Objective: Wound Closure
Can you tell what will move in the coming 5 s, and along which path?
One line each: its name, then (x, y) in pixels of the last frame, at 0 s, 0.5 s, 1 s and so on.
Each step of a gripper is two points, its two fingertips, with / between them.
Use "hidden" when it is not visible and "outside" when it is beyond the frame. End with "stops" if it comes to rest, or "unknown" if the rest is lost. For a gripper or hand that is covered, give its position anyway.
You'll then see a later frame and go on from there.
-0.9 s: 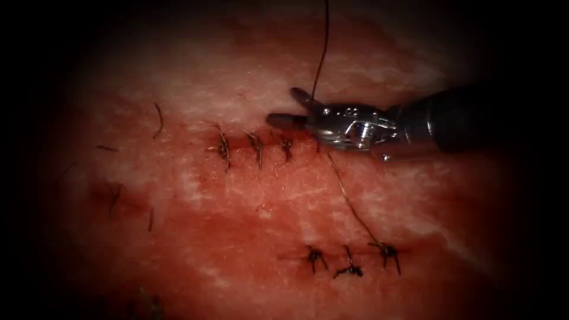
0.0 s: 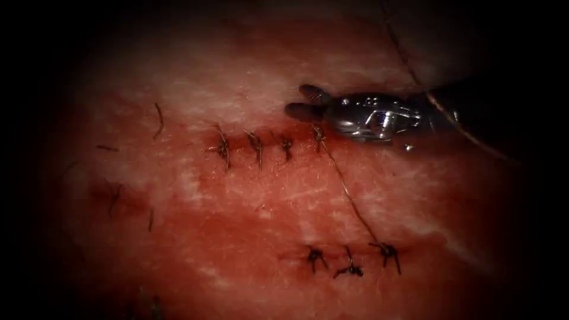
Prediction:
curved needle with suture thread: (411, 69) (423, 76) (407, 105) (397, 120) (312, 103) (204, 79) (179, 111) (188, 138) stops
left gripper: outside outside (433, 70)/(431, 75) (417, 52)/(430, 85) (369, 40)/(384, 102) (235, 46)/(234, 118) (157, 68)/(152, 128) (181, 77)/(179, 121) (276, 129)/(269, 173) (372, 203)/(359, 248) (379, 215)/(369, 241)
right gripper: (300, 88)/(284, 109) (347, 132)/(323, 165) (445, 125)/(422, 151) (478, 111)/(453, 135) (462, 105)/(433, 132) (452, 105)/(422, 135) (440, 108)/(409, 139) (436, 109)/(404, 140) stops

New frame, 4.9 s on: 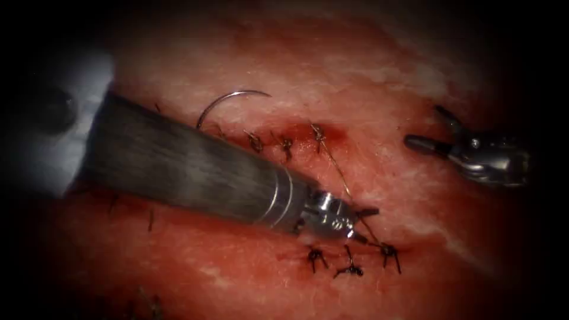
short suture thread piece: (350, 199) (344, 201) (330, 194) (327, 195) (330, 198) (331, 199) (331, 201) (329, 203) (284, 230) (227, 245) (216, 228)
left gripper: (379, 212)/(368, 242) (379, 226)/(375, 238) (365, 212)/(363, 221) (360, 208)/(358, 219) (361, 212)/(359, 223) (363, 213)/(361, 223) (365, 216)/(363, 226) (365, 218)/(362, 229) (319, 248)/(317, 258) (259, 244)/(252, 289) (180, 202)/(175, 272)
right gripper: (436, 107)/(405, 140) (433, 107)/(402, 140) (402, 108)/(382, 151) (348, 128)/(341, 172) (306, 144)/(304, 183) (289, 144)/(290, 180) (291, 140)/(289, 170) (286, 150)/(287, 160) (318, 147)/(316, 177) (345, 139)/(341, 182) (358, 135)/(351, 179)

